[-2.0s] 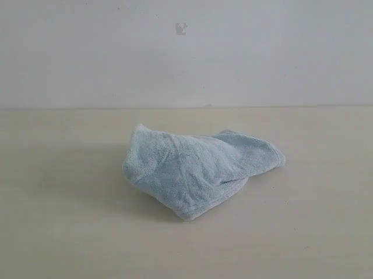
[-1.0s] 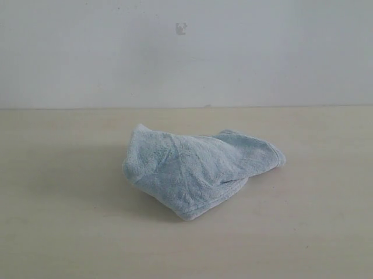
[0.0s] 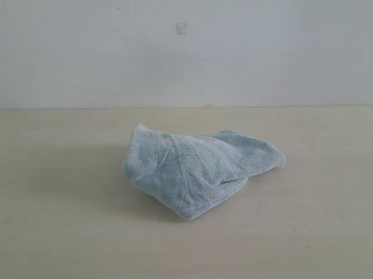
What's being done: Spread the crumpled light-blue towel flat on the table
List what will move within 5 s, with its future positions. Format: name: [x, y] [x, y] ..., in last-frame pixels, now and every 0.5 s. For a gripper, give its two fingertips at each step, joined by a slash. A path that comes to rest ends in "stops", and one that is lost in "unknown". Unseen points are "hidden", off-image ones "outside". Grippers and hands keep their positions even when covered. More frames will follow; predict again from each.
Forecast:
robot's right gripper: outside outside outside outside [287, 214]/[287, 214] [237, 175]/[248, 175] [259, 142]/[283, 144] [258, 154]/[275, 163] [246, 159]/[247, 159] [240, 109]/[240, 109] [255, 159]/[278, 159]

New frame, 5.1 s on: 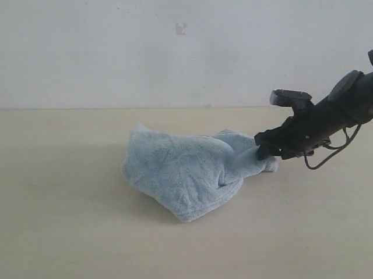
light-blue towel: [191, 169] [184, 171] [183, 143] [222, 147] [195, 177] [150, 212] [121, 225] [120, 209] [130, 209] [134, 209] [133, 210]
robot's right gripper: [257, 155]/[280, 155] [235, 161]/[251, 160] [215, 95]/[216, 95] [240, 51]/[241, 51] [245, 168]/[247, 168] [142, 142]/[143, 142] outside [1, 172]/[29, 165] [78, 179]/[108, 164] [161, 257]/[185, 231] [119, 173]/[133, 169]

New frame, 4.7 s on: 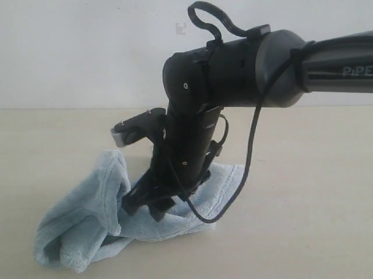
light-blue towel: [134, 209] [132, 210] [131, 209] [130, 210] [135, 218] [136, 221] [131, 230] [129, 232] [129, 232] [142, 228] [170, 219]
robot's right gripper: [153, 217]/[179, 197] [113, 184]/[114, 184] [51, 209]/[52, 209] [160, 174]/[160, 174] [153, 256]/[154, 255] [155, 193]/[155, 193] [137, 273]/[138, 272] [137, 193]/[138, 192] [213, 193]/[225, 188] [219, 208]/[220, 208] [306, 169]/[306, 169]

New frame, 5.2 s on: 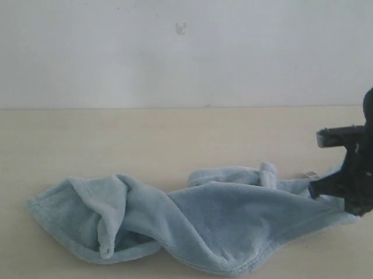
light-blue towel: [194, 216] [207, 217] [208, 217] [208, 217] [208, 217] [209, 216] [231, 214] stops
robot's left gripper: outside outside outside outside [16, 195]/[19, 196] [47, 193]/[49, 194] [47, 193]/[50, 194] [78, 202]/[80, 203] [104, 213]/[114, 227] [108, 223]/[129, 246] [113, 228]/[135, 249]
robot's right gripper: [352, 218]/[352, 217] [350, 207]/[364, 207] [334, 158]/[358, 160] [273, 191]/[291, 186] [311, 194]/[332, 194] [315, 174]/[315, 174] outside [355, 167]/[369, 172] [352, 140]/outside [279, 203]/[309, 203] [264, 200]/[293, 197]

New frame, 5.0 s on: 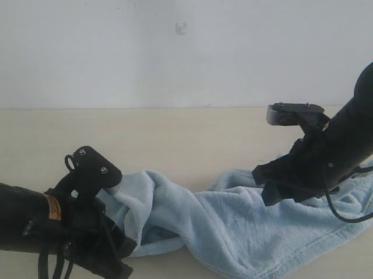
light-blue towel: [231, 214] [231, 214] [227, 211] [206, 205] [195, 202] [200, 201] [202, 202] [172, 186] [191, 197] [206, 206] [224, 214]
robot's left gripper: [113, 228]/[135, 249] [124, 218]/[151, 243] [134, 204]/[137, 207] [19, 146]/[22, 147] [10, 162]/[13, 163] [34, 147]/[37, 148] [41, 156]/[45, 157] [7, 112]/[11, 113] outside [6, 169]/[9, 171] outside/[2, 121]
robot's right gripper: [264, 200]/[293, 197] [260, 192]/[289, 190] [260, 192]/[289, 190] [265, 194]/[294, 189] [341, 182]/outside [359, 201]/outside [363, 205]/[364, 205] [364, 138]/[365, 139] outside outside outside

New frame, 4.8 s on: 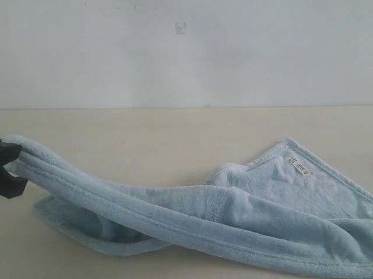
light-blue towel: [220, 212] [229, 219] [237, 226] [245, 230] [249, 229] [249, 229] [249, 229] [249, 229] [225, 228] [213, 228] [213, 228]
robot's left gripper: [10, 148]/[13, 149] [27, 121]/[30, 123] outside outside outside [3, 229]/[34, 263] outside outside outside outside/[2, 209] outside/[7, 198]
robot's right gripper: outside [360, 175]/outside [348, 171]/[369, 177] [347, 171]/[369, 178] [346, 168]/[367, 175] [346, 167]/[367, 175] [341, 173]/[361, 181] [341, 168]/[361, 177] [341, 167]/[362, 176] [340, 168]/[361, 176] [304, 160]/[304, 160]

